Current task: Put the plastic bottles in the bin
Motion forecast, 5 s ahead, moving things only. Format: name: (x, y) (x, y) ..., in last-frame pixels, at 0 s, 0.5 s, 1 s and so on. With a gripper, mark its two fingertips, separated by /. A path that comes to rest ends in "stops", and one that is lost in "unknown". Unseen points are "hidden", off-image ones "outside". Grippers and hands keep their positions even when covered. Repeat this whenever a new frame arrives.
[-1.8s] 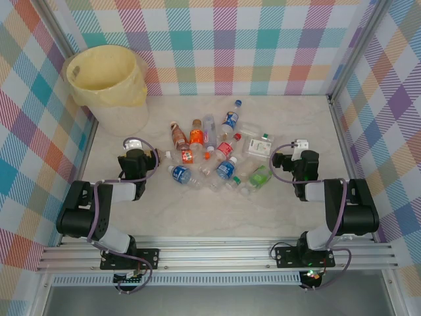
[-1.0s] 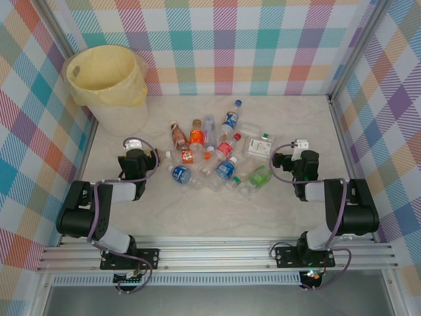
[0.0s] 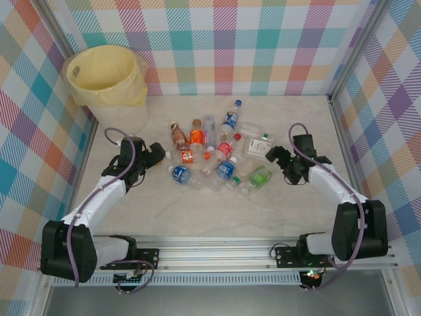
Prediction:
bottle with light green label: (257, 180) (257, 180) (257, 181) (262, 180) (243, 149) (237, 145) (230, 141) (212, 133) (179, 107) (151, 77) hidden
robot's left gripper: (139, 162)/(158, 150) (143, 163)/(161, 150) (144, 161)/(163, 148) (162, 157)/(181, 149) (211, 151)/(226, 156) (223, 144)/(236, 152) (227, 146)/(235, 151) (212, 144)/(222, 148) (177, 116)/(191, 116) (119, 65)/(134, 60) (95, 51)/(108, 46)
robot's right gripper: (269, 158)/(285, 173) (262, 163)/(276, 176) (262, 169)/(277, 183) (269, 166)/(278, 175) (247, 132)/(255, 139) (228, 127)/(236, 133) (226, 126)/(236, 133) (234, 113)/(249, 125) (238, 126)/(256, 129) stops

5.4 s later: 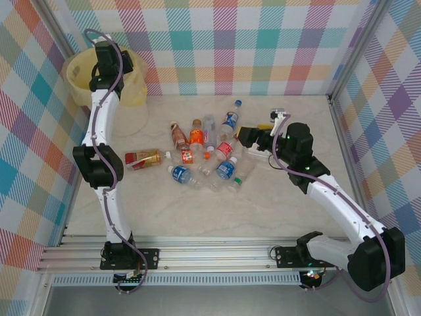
white bin with yellow liner: (109, 89) (114, 90) (119, 92) stops
clear bottle with dark green patch: (241, 175) (241, 175) (241, 175) (241, 175) (241, 175) (241, 175) (241, 175) (244, 176) (244, 173) (232, 158) (222, 144)
robot's left gripper: (109, 61)/(122, 56) (119, 73)/(130, 67) (127, 79)/(138, 71) (124, 73)/(141, 62) (121, 73)/(140, 62) (164, 116)/(180, 107) (168, 135)/(184, 125) (169, 137)/(186, 128) (182, 141)/(198, 134) (203, 150)/(219, 153) (215, 146)/(229, 152)
robot's right gripper: (239, 128)/(257, 126) (237, 130)/(254, 129) (233, 129)/(250, 128) (237, 134)/(255, 135) (255, 147)/(274, 157) (245, 153)/(263, 167) (241, 157)/(257, 167) (245, 162)/(258, 170) (249, 156)/(260, 163) (235, 138)/(244, 144) (222, 124)/(231, 130)

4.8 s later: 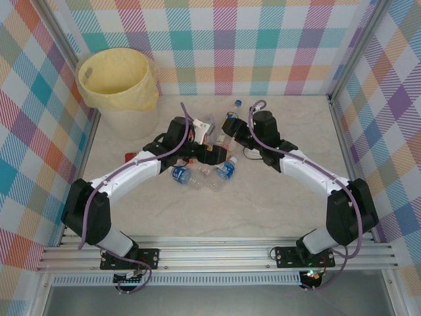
clear bottle with dark green patch: (223, 145) (221, 142) (220, 142) (203, 136) (176, 115) (150, 70) (134, 57) hidden hidden hidden hidden
robot's left gripper: (211, 148)/(227, 154) (222, 144)/(232, 148) (222, 142)/(230, 145) (199, 138)/(209, 139) (173, 114)/(186, 114) (143, 73)/(157, 70) (125, 63)/(139, 59) (88, 61)/(101, 55) (85, 76)/(99, 70) (84, 81)/(105, 70) (96, 84)/(118, 65)
robot's right gripper: (224, 124)/(232, 130) (220, 125)/(228, 131) (218, 121)/(230, 130) (228, 113)/(243, 124) (224, 119)/(241, 123) (221, 114)/(238, 116) (223, 116)/(240, 116) (223, 118)/(241, 118) (220, 120)/(238, 121) (220, 121)/(237, 122) (223, 124)/(241, 124)

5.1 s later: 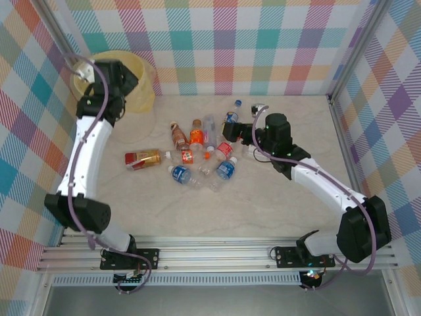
bottle with red and gold label: (145, 159) (145, 159) (145, 159) (145, 160) (142, 159) (125, 146) (107, 134) (94, 114) (98, 66) (102, 48) (113, 56)
robot's left gripper: (104, 96)/(124, 76) (127, 162)/(140, 141) (135, 170)/(143, 149) (139, 171)/(142, 149) (139, 172)/(141, 156) (123, 169)/(127, 154) (99, 153)/(109, 138) (79, 121)/(93, 106) (82, 62)/(99, 50) (83, 47)/(101, 38) (104, 59)/(121, 54)
robot's right gripper: (224, 126)/(242, 125) (224, 137)/(241, 129) (216, 156)/(228, 139) (215, 160)/(226, 142) (213, 163)/(224, 145) (213, 161)/(225, 143) (216, 148)/(232, 132) (217, 139)/(236, 124) (222, 137)/(242, 122) (228, 139)/(249, 124) (229, 142)/(250, 128)

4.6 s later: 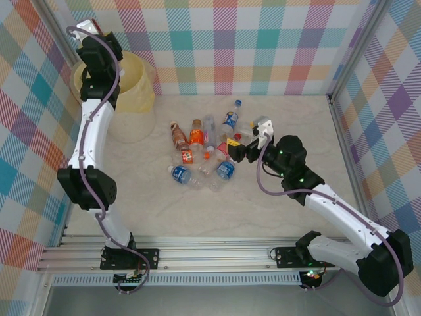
bottle with red and gold label: (103, 45) (116, 58) (127, 68) (134, 78) (135, 92) (134, 96) hidden hidden (134, 96) stops
blue-label bottle with white cap: (223, 173) (223, 173) (223, 173) (223, 173) (223, 173) (223, 173) (223, 173) (223, 174) (222, 168) (218, 155) (215, 142)
robot's left gripper: (86, 45)/(104, 36) (107, 63)/(124, 57) (118, 70)/(134, 66) (121, 72)/(139, 67) (122, 73)/(145, 66) (117, 71)/(139, 61) (155, 105)/(172, 95) (158, 133)/(175, 122) (163, 141)/(180, 131) (178, 148)/(195, 144) (198, 150)/(214, 157)
robot's right gripper: (228, 140)/(249, 125) (228, 142)/(249, 129) (224, 142)/(244, 130) (218, 136)/(238, 125) (223, 133)/(245, 126) (232, 143)/(255, 140) (237, 149)/(258, 156) (223, 167)/(240, 176) (222, 169)/(236, 178) (224, 156)/(235, 161) (209, 137)/(218, 142)

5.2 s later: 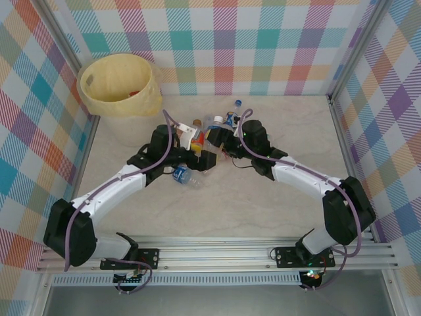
blue-label bottle with white cap: (212, 141) (210, 140) (209, 136) (199, 135) (158, 108) (109, 74) (93, 69) (95, 72) hidden hidden hidden
robot's left gripper: (202, 149)/(218, 157) (209, 150)/(221, 157) (209, 148)/(220, 154) (200, 147)/(211, 152) (161, 122)/(177, 122) (112, 90)/(129, 84) (89, 81)/(104, 72) (102, 88)/(116, 80) (105, 87)/(124, 75) (107, 82)/(128, 69) (120, 109)/(141, 96)
robot's right gripper: (207, 135)/(215, 141) (203, 134)/(210, 140) (202, 131)/(211, 139) (213, 119)/(225, 129) (231, 110)/(248, 118) (232, 112)/(251, 120) (232, 114)/(251, 122) (227, 120)/(245, 128) (228, 121)/(247, 129) (232, 123)/(251, 131) (238, 138)/(258, 142)

